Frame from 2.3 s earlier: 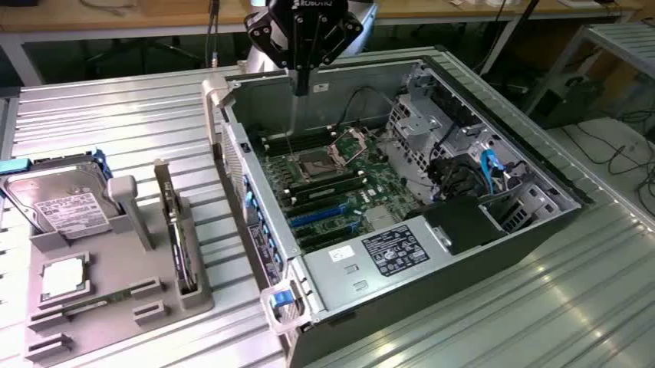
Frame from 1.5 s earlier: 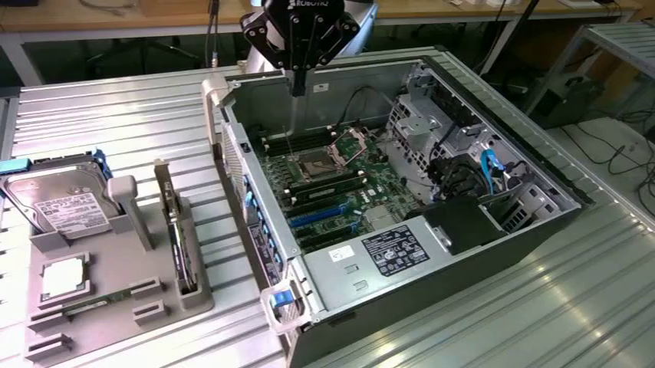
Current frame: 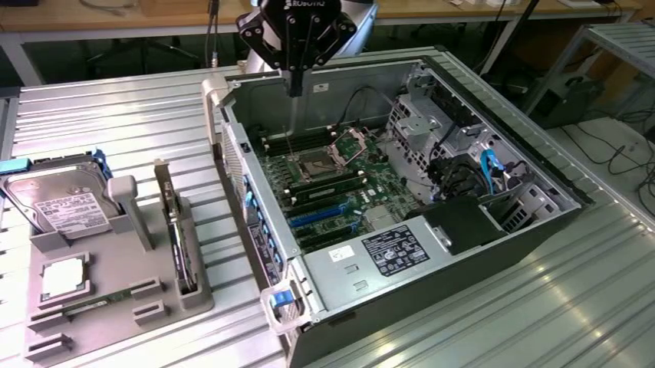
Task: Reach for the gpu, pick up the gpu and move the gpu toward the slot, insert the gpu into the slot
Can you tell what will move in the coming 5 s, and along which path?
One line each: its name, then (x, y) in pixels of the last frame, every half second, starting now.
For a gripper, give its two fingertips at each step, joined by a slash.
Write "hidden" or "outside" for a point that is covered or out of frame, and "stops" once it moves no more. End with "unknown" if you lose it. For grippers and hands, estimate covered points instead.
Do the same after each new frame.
gripper: (294, 92)/(293, 92) (292, 92)/(292, 92) (289, 93)/(289, 93) (286, 93)/(286, 94) (283, 94)/(283, 94) (281, 94)/(280, 95) (279, 95)/(278, 95) (277, 95)/(276, 96) (275, 96)/(274, 96) stops

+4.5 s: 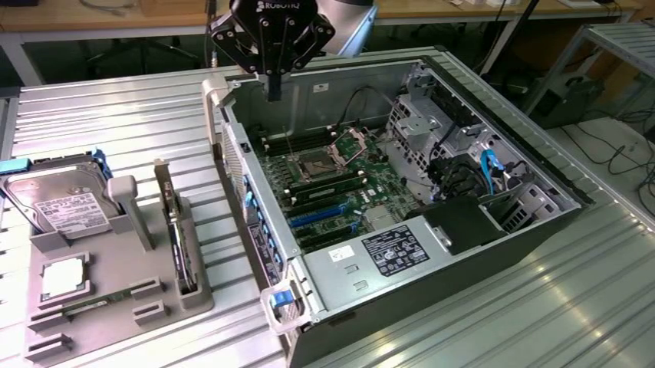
gripper: (273, 97)/(272, 97) (271, 97)/(271, 97) (268, 98)/(268, 98) (265, 99)/(264, 99) (261, 100)/(260, 100) (258, 101)/(257, 101) (255, 102)/(254, 102) (253, 103)/(252, 103) (250, 104)/(250, 104) stops

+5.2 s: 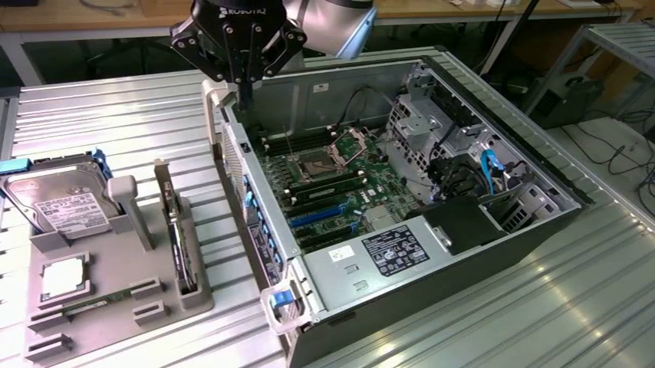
gripper: (245, 105)/(245, 106) (242, 107)/(241, 107) (239, 108)/(239, 108) (237, 109)/(236, 109) (234, 110)/(233, 110) (232, 111)/(231, 111) (230, 112)/(230, 112) (228, 113)/(228, 113) (226, 114)/(226, 114) stops

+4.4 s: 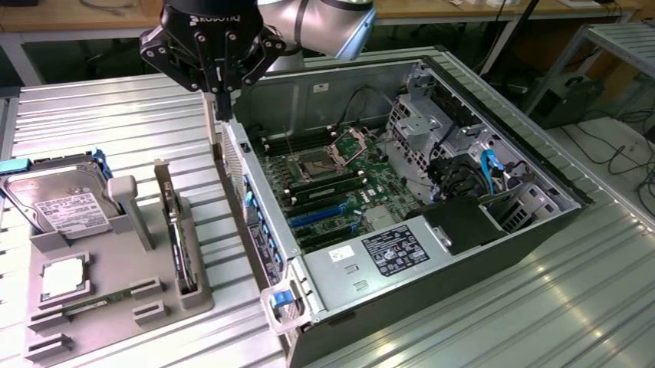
gripper: (225, 115)/(225, 115) (224, 116)/(223, 116) (222, 117)/(221, 117) (217, 119)/(217, 119) (212, 120)/(212, 120) (209, 121)/(208, 121) (204, 122)/(204, 122) (201, 123)/(200, 123) (197, 125)/(196, 125) (193, 127)/(192, 127) (189, 129)/(188, 129)

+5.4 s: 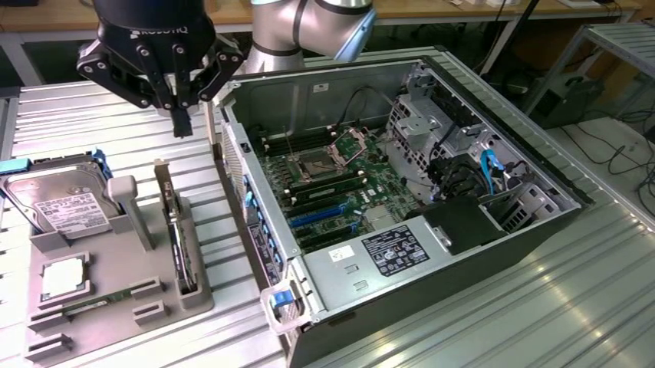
gripper: (185, 131)/(185, 131) (180, 134)/(180, 134) (176, 136)/(175, 136) (171, 139)/(170, 139) (166, 142)/(165, 142) (162, 144)/(162, 144) (160, 146)/(159, 146) (157, 148)/(156, 148) (153, 150)/(153, 150) (151, 153)/(150, 153) (148, 155)/(148, 155)

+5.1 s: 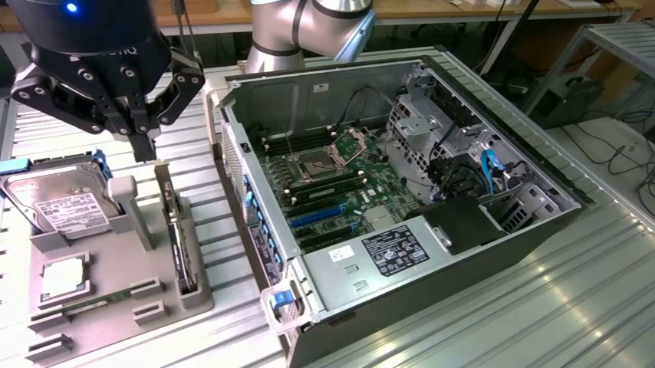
gripper: (148, 155)/(147, 155) (147, 157)/(146, 158) (147, 158)/(146, 158) (147, 158)/(146, 158) (147, 158)/(146, 158) (158, 156)/(135, 160) (171, 152)/(120, 160) (177, 150)/(112, 160) stops

